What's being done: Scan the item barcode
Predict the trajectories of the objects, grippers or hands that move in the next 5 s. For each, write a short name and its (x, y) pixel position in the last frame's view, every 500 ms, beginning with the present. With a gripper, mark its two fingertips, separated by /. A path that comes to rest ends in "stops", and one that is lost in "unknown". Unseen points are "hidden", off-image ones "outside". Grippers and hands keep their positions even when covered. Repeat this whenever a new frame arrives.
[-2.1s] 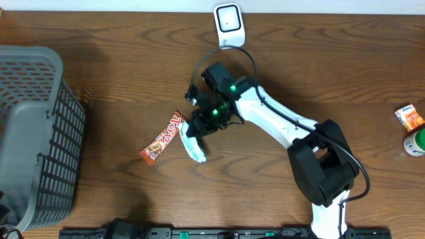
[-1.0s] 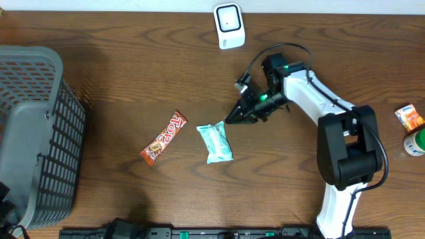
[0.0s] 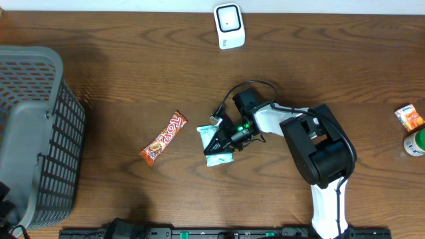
light teal wipes packet: (215, 145) (219, 149) (220, 151) (220, 152) (223, 147) (228, 142) (228, 142) (228, 142) (224, 143) (227, 146) (232, 135)
robot's right gripper: (206, 155)/(206, 155) (210, 153)/(210, 153) (212, 168)/(212, 168) (214, 171)/(216, 170) (226, 167)/(226, 167) (232, 149)/(262, 147) (222, 125)/(251, 135) (231, 140)/(259, 137) (230, 142)/(240, 141) (235, 150)/(235, 150) (246, 128)/(246, 127)

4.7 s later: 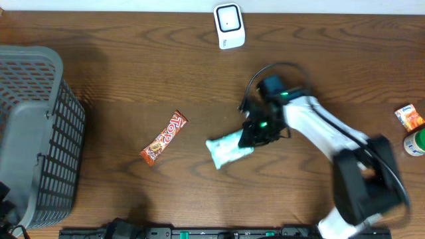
light teal wipes packet: (230, 148) (237, 121) (262, 64) (252, 46) (243, 28) (234, 19) (226, 25) (224, 35) (228, 65) stops
robot's right gripper: (241, 143)/(241, 143) (249, 126)/(250, 126) (278, 63)/(278, 63) (281, 20)/(281, 20) (249, 22)/(249, 22) (236, 19)/(236, 19) (224, 36)/(224, 36) (225, 37)/(225, 37) (249, 8)/(249, 8) (244, 53)/(252, 32) (225, 72)/(250, 58)

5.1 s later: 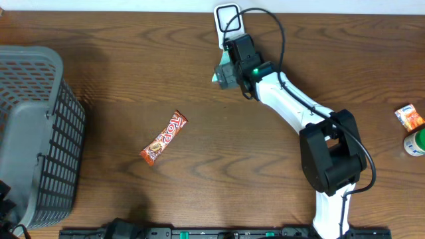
light teal wipes packet: (226, 66) (226, 66) (227, 65) (230, 65) (230, 47) (232, 22) (231, 25) (239, 40) hidden hidden (392, 139)
robot's right gripper: (218, 71)/(247, 64) (209, 75)/(237, 81) (218, 70)/(244, 79) (228, 73)/(238, 77) (231, 70)/(234, 70) (235, 38)/(238, 39) (236, 43)/(238, 43) (239, 51)/(242, 52) (350, 65)/(354, 66) (400, 117)/(417, 129) (374, 72)/(401, 97)

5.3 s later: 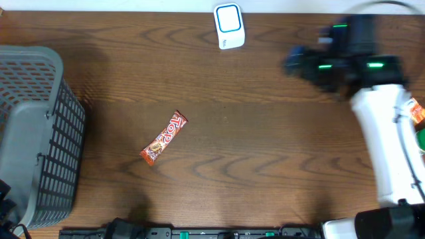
red TOP chocolate bar: (163, 137) (163, 137) (163, 137) (160, 141) (157, 144) (154, 147) (152, 151) (153, 154) (154, 158) stops
robot's right gripper: (273, 64)/(304, 73) (176, 118)/(202, 109) (169, 126)/(189, 113) (170, 134)/(185, 120) (188, 137)/(189, 135) (184, 126)/(184, 125) (169, 120)/(172, 118) (167, 131)/(167, 130) (198, 144)/(198, 144) (169, 172)/(178, 142) (170, 177)/(175, 148)

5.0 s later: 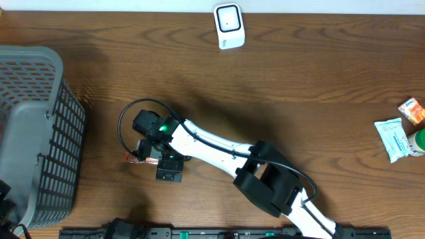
red TOP chocolate bar: (155, 158) (152, 153) (174, 167) (176, 131) (180, 132) (196, 130) (209, 109) (225, 85) (224, 58) (223, 31) (223, 13)
robot's right gripper: (169, 179)/(174, 150) (174, 156)/(174, 155) (194, 180)/(195, 180) (189, 148)/(189, 148) (188, 146)/(188, 147) (192, 139)/(192, 140) (213, 105)/(214, 107) (229, 102)/(230, 103) (255, 116)/(255, 116) (242, 64)/(243, 63) (230, 27)/(231, 27)

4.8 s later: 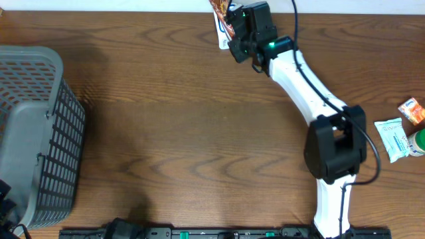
red TOP chocolate bar: (222, 13) (227, 13) (232, 13) (271, 33) (332, 66) (393, 100) stops
robot's right gripper: (235, 37)/(236, 36) (231, 23)/(232, 22) (233, 25)/(234, 24) (290, 55)/(292, 55) (374, 79)/(375, 79) (378, 96)/(408, 111) (384, 21)/outside (414, 79)/outside outside outside outside

